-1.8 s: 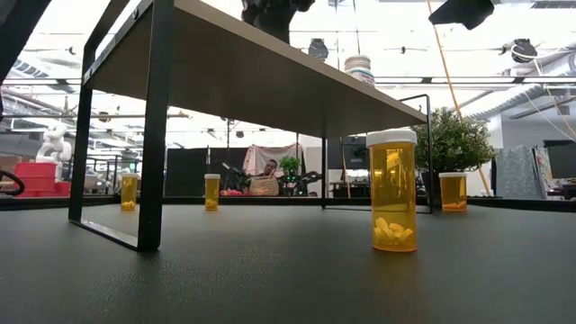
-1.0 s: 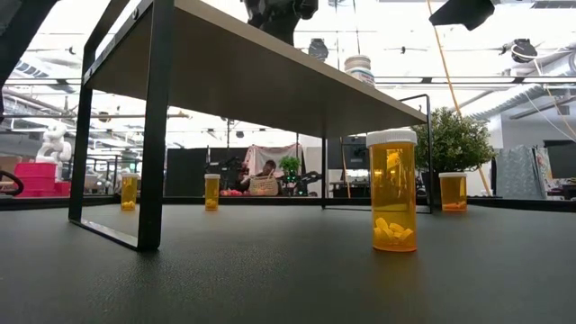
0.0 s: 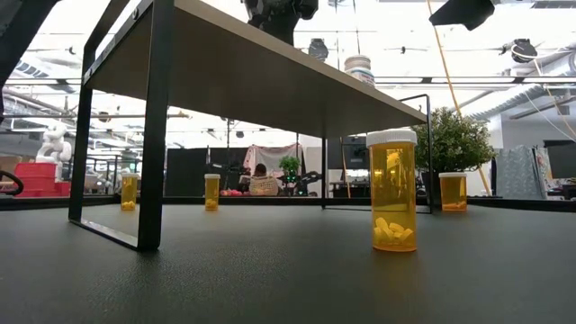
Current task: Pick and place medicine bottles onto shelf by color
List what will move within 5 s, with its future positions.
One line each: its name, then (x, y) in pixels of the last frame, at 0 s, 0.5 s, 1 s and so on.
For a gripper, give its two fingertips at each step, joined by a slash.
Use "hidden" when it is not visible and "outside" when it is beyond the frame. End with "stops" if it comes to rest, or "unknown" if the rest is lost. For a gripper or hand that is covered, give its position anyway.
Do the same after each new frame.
left gripper: (286, 63)/(292, 63) (277, 46)/(285, 40) (264, 33)/(273, 25) (253, 30)/(260, 22) outside outside outside outside outside outside outside
right gripper: (429, 19)/(433, 25) (430, 21)/(434, 27) (433, 26)/(437, 33) (444, 55)/(447, 61) (467, 102)/(475, 105) (450, 111)/(455, 113) (441, 129)/(446, 132) (435, 156)/(440, 159) (434, 173)/(440, 174) (437, 175)/(444, 176) (442, 186)/(447, 184)

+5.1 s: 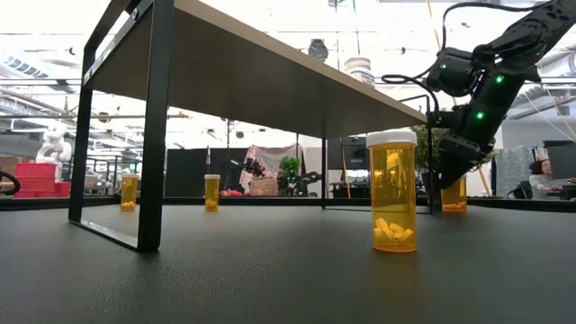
wide orange pill bottle: (454, 192) (453, 190) (453, 191) (453, 192) (454, 193) (454, 193) (453, 192) (436, 147) (419, 102) (387, 56) (346, 9)
right gripper: (443, 189)/(447, 186) (443, 190)/(447, 187) (443, 191)/(449, 187) (442, 192)/(452, 188) (440, 187)/(453, 184) (443, 184)/(453, 181) (442, 183)/(449, 181) (425, 137)/(436, 137) (409, 90)/(423, 93) outside outside

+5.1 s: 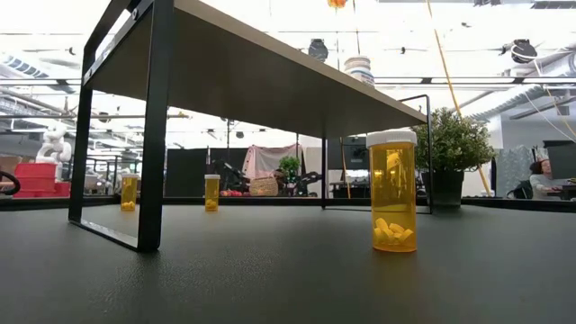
wide orange pill bottle: (337, 0) (326, 11) (315, 22) (315, 48) (322, 65) (326, 74) stops
right gripper: outside outside (304, 4)/(324, 18) (301, 34)/(322, 43) (307, 53)/(329, 59) (310, 61)/(334, 68) (307, 60)/(333, 67) (305, 59)/(334, 67) outside outside outside

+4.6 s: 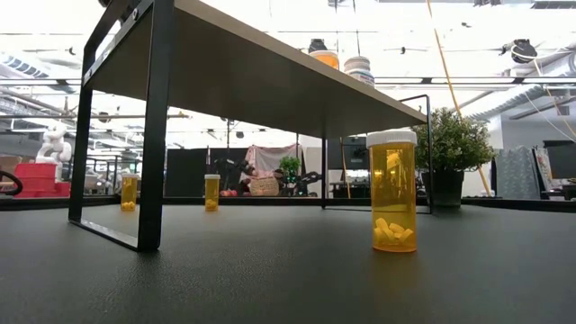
slim amber pill bottle: (129, 192) (129, 192) (129, 192) (129, 192) (129, 192) (129, 192) (129, 192) (129, 192) (129, 185) (129, 178) hidden
left gripper: outside outside outside (126, 95)/(136, 95) (121, 131)/(133, 132) (122, 150)/(137, 150) (127, 174)/(143, 176) (137, 184)/(148, 183) (136, 176)/(145, 175) (135, 169)/(142, 167) outside

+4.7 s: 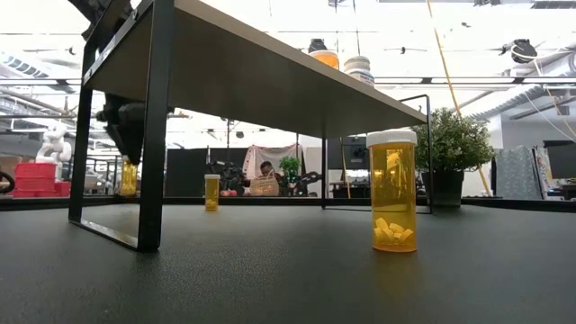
left gripper: (135, 166)/(140, 164) outside outside outside (246, 52)/(255, 52) (244, 53)/(255, 53) (241, 53)/(257, 54) (238, 54)/(258, 55) outside outside outside

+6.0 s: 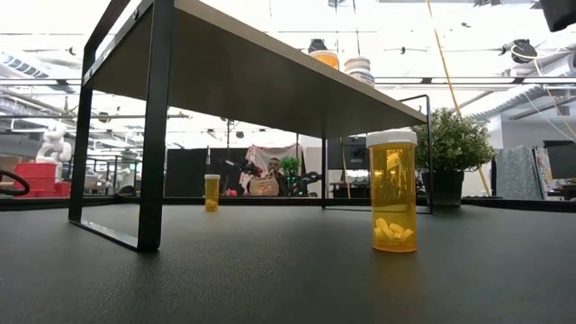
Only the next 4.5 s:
amber bottle with dark pills: hidden hidden hidden hidden (492, 27) (436, 11) hidden hidden hidden (284, 12)
right gripper: outside outside outside outside (482, 15)/(495, 18) outside outside outside outside (287, 6)/(298, 4)

